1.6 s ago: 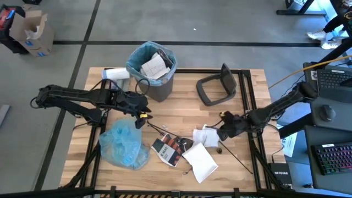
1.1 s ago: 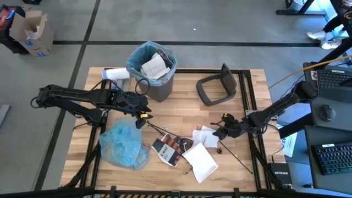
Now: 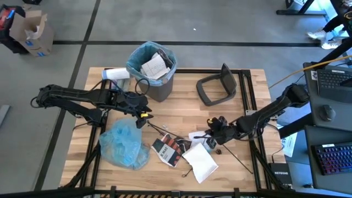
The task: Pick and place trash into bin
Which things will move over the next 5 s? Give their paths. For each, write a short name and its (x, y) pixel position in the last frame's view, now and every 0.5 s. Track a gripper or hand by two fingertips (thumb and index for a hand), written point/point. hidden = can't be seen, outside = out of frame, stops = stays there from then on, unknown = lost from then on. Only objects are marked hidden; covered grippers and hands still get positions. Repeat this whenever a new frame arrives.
white paper piece: (199, 137) (181, 102) (164, 66) (158, 62) (155, 64) stops
crumpled white paper: (201, 143) (201, 142) (201, 142) (201, 141) (201, 141) (201, 141) (201, 141) (201, 141) (200, 141) (199, 140) (195, 137)
robot's left gripper: (151, 111)/(153, 116) (150, 102)/(151, 108) (138, 83)/(141, 89) (138, 84)/(141, 90) (140, 86)/(143, 91) (151, 98)/(154, 104) (156, 108)/(157, 114) stops
robot's right gripper: (206, 132)/(206, 132) (190, 106)/(190, 106) (177, 65)/(177, 65) (160, 57)/(161, 55) (174, 77)/(177, 68) (194, 126)/(195, 117) (209, 142)/(212, 136) (208, 138)/(213, 136) (206, 140)/(210, 138) (203, 139)/(206, 137) (201, 138)/(201, 137)

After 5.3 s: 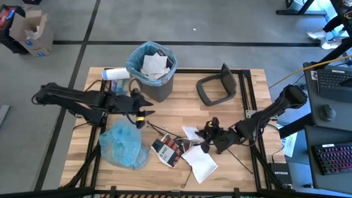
crumpled white paper: (193, 134) (174, 97) (163, 66) (160, 66) stops
large white paper sheet: (200, 162) (200, 162) (200, 162) (200, 162) (200, 162) (200, 162) (200, 162) (200, 162) (197, 166) (186, 145) (170, 109)
robot's left gripper: (153, 105)/(155, 111) (133, 86)/(135, 93) (120, 79)/(121, 87) (121, 83)/(122, 90) (127, 87)/(128, 94) (136, 91)/(137, 98) (143, 94)/(145, 101) (147, 98)/(149, 104) (149, 98)/(151, 105) (147, 97)/(149, 103) (132, 86)/(134, 94)
robot's right gripper: (196, 132)/(196, 132) (179, 99)/(179, 99) (166, 63)/(166, 63) (160, 63)/(164, 58) (170, 96)/(173, 87) (193, 137)/(196, 130) (206, 146)/(209, 140) (205, 151)/(207, 146) (196, 159)/(197, 154) (192, 155)/(192, 154) (174, 113)/(174, 113)

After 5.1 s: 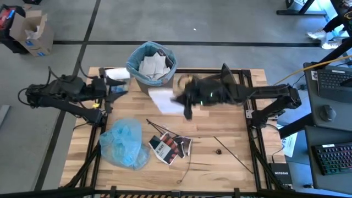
large white paper sheet: (167, 101) (160, 51) (151, 59) stops
small dark packaging scrap: (186, 146) (186, 146) (186, 146) (186, 146) (186, 146) (186, 146) (183, 142) (173, 110) (156, 63) (153, 71) (149, 74)
robot's left gripper: (130, 84)/(131, 92) (126, 80)/(128, 88) (128, 83)/(130, 90) (131, 84)/(133, 91) (137, 87)/(139, 94) (138, 88)/(140, 95) (138, 88)/(140, 95) (132, 84)/(134, 92) (127, 82)/(129, 89) (127, 83)/(129, 90) (130, 85)/(132, 92)
robot's right gripper: (171, 100)/(171, 100) (168, 49)/(168, 49) (165, 54)/(170, 49) (179, 94)/(182, 86) (187, 133)/(187, 126) (182, 143)/(182, 137) (183, 138)/(183, 138) (168, 109)/(168, 109) (163, 49)/(163, 49) (164, 61)/(169, 52) (179, 100)/(181, 92)

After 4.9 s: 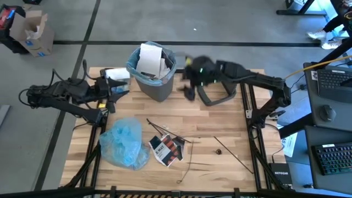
red-striped packaging piece: (169, 145) (169, 145) (169, 145) (168, 146) (169, 142) (158, 118) (156, 73) (151, 62) stops
dark gray packaging scrap: (177, 151) (177, 151) (177, 151) (177, 151) (179, 144) stops
E-MAT packaging piece: (162, 151) (162, 151) (162, 151) (161, 152) (159, 151) (156, 157) (160, 154) stops
black zip tie: (163, 134) (163, 134) (163, 134) (161, 136) (158, 134) (146, 106) (149, 56) stops
robot's left gripper: (130, 84)/(132, 91) (133, 87)/(135, 94) (137, 89)/(139, 96) (138, 91)/(140, 98) (134, 89)/(136, 96) (124, 82)/(125, 89) (117, 79)/(119, 86) (118, 82)/(120, 89) (118, 82)/(120, 89) (123, 85)/(125, 92) (129, 89)/(130, 96)
robot's right gripper: (177, 89)/(180, 81) (178, 131)/(179, 125) (172, 144)/(174, 138) (166, 146)/(167, 141) (168, 138)/(168, 138) (162, 114)/(162, 114) (158, 55)/(158, 55) (159, 57)/(163, 52) (170, 98)/(172, 90) (182, 135)/(185, 127) (184, 142)/(189, 137)

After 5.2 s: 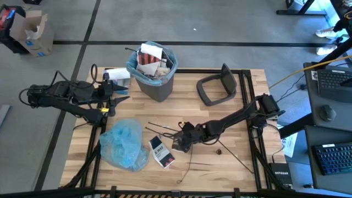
black and white packaging scrap: (179, 142) (175, 144) (165, 115) (158, 88) (162, 72) (163, 62) stops
robot's left gripper: (130, 89)/(131, 96) (131, 90)/(132, 97) (130, 89)/(131, 96) (127, 87)/(128, 94) (125, 86)/(126, 93) (124, 87)/(125, 94) (132, 94)/(132, 102) (147, 110)/(149, 116) (163, 132)/(164, 138) (170, 141)/(170, 147) (173, 142)/(173, 147)
robot's right gripper: (182, 143)/(187, 137) (180, 142)/(181, 141) (175, 131)/(175, 131) (160, 74)/(160, 74) (161, 54)/(164, 52) (163, 74)/(169, 65) (173, 119)/(177, 111) (177, 147)/(182, 142) (180, 153)/(185, 151) (178, 148)/(184, 147) (175, 148)/(180, 146)

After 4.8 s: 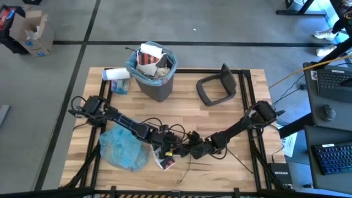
dark gray packaging scrap: (176, 147) (176, 147) (174, 136) (168, 90) (161, 67) (162, 65) (155, 72) stops
black zip tie: (171, 129) (171, 129) (171, 129) (171, 129) (171, 129) (171, 129) (171, 129) (169, 129) (163, 128) (156, 127) (151, 126)
human hand: outside outside outside (54, 7)/(59, 14) (36, 92)/(44, 96) outside outside outside outside outside outside
robot's left gripper: (173, 142)/(173, 147) (173, 141)/(173, 147) (168, 132)/(168, 138) (148, 102)/(150, 108) (141, 97)/(144, 103) (141, 97)/(145, 103) (144, 105)/(147, 111) (148, 120)/(150, 126) (151, 120)/(151, 125) (149, 125)/(149, 126) (149, 126)/(149, 126)
robot's right gripper: (177, 148)/(182, 147) (176, 148)/(179, 145) (176, 140)/(176, 140) (169, 95)/(169, 95) (158, 61)/(159, 60) (162, 62)/(168, 56) (170, 76)/(174, 69) (178, 125)/(181, 116) (176, 136)/(180, 128) (177, 136)/(181, 128) (184, 133)/(187, 124)

